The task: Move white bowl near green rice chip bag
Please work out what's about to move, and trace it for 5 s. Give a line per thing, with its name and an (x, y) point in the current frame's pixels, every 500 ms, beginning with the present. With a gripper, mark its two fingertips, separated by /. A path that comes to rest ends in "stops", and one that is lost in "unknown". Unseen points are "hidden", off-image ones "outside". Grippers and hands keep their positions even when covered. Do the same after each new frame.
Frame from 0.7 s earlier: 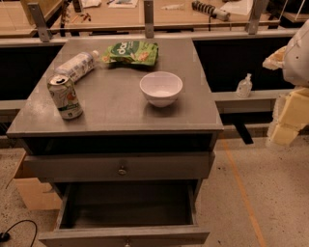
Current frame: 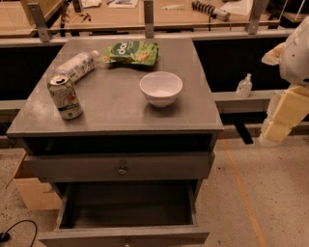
white bowl: (161, 89) (161, 89) (161, 89) (161, 89) (161, 89) (161, 89) (161, 89) (170, 69) (168, 53) (159, 44) (152, 47)
robot gripper: (263, 60)/(264, 143) (235, 58)/(238, 133) (207, 56)/(213, 123) (184, 57)/(192, 117) (173, 65)/(180, 118) (164, 77)/(170, 117) (163, 94)/(165, 109) (174, 70)/(174, 83) (172, 54)/(172, 66) (163, 47)/(164, 58) (155, 50)/(156, 61)

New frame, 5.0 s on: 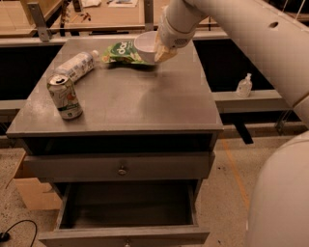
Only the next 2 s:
white bowl: (152, 47) (151, 59) (151, 64) (151, 65) (152, 66)
robot gripper: (155, 50)/(156, 61) (152, 55)/(153, 67) (156, 51)/(158, 74) (163, 41)/(166, 81) (170, 31)/(175, 89)

